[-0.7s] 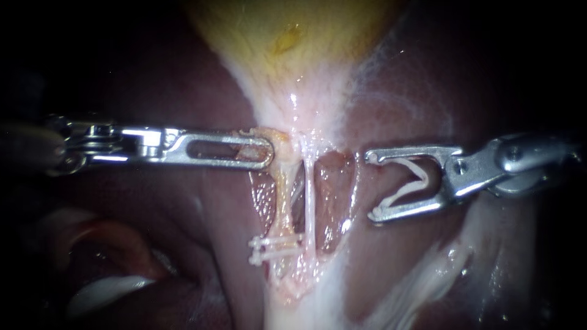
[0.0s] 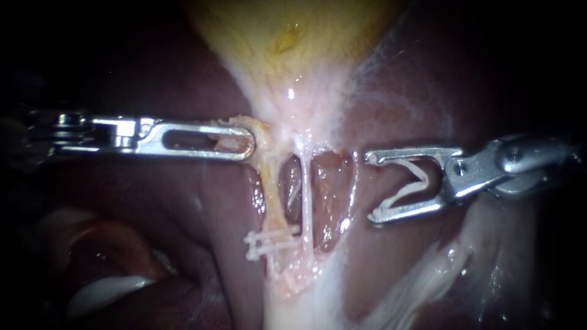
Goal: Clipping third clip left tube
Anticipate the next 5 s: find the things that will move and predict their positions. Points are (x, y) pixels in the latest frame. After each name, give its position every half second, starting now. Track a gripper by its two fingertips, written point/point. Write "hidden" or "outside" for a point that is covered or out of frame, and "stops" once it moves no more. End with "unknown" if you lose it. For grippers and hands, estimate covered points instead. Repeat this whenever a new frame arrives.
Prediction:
white surgical clip: (403, 183) (389, 187) (352, 196) (320, 203) (296, 207) (280, 208) (267, 209) (265, 192) (263, 190) (261, 188) (260, 186)
left gripper: (255, 145)/(251, 138) (245, 143)/(241, 136) stops
right gripper: (365, 157)/(369, 218) (353, 160)/(354, 221) (319, 172)/(320, 230) (292, 182)/(289, 235) (276, 183)/(265, 235) (256, 187)/(248, 236) (234, 192)/(234, 237) (234, 174)/(234, 217) (232, 178)/(231, 208) (230, 182)/(228, 200) (228, 184)/(227, 194)

